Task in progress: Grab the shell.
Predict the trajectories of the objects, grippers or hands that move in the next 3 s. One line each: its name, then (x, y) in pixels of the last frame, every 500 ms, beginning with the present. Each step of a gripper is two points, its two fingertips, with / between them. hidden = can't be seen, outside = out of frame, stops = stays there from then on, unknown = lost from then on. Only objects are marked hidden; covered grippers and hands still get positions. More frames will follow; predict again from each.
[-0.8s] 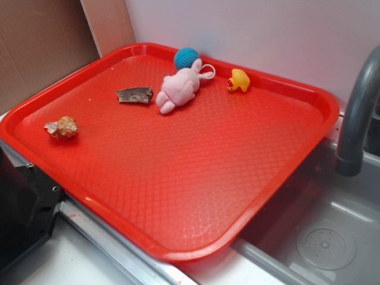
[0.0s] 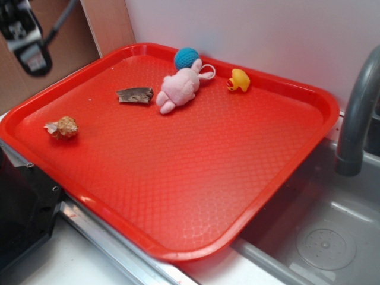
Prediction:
tan spiral seashell: (62, 128) (62, 128) (62, 128) (63, 128) (63, 128) (75, 76) (62, 25)
robot's right gripper: (41, 40)/(53, 63) (65, 93)/(65, 122) (76, 113)/(76, 143) (71, 125)/(71, 154) (70, 132)/(71, 154) (86, 89)/(96, 105) (72, 30)/(91, 43)

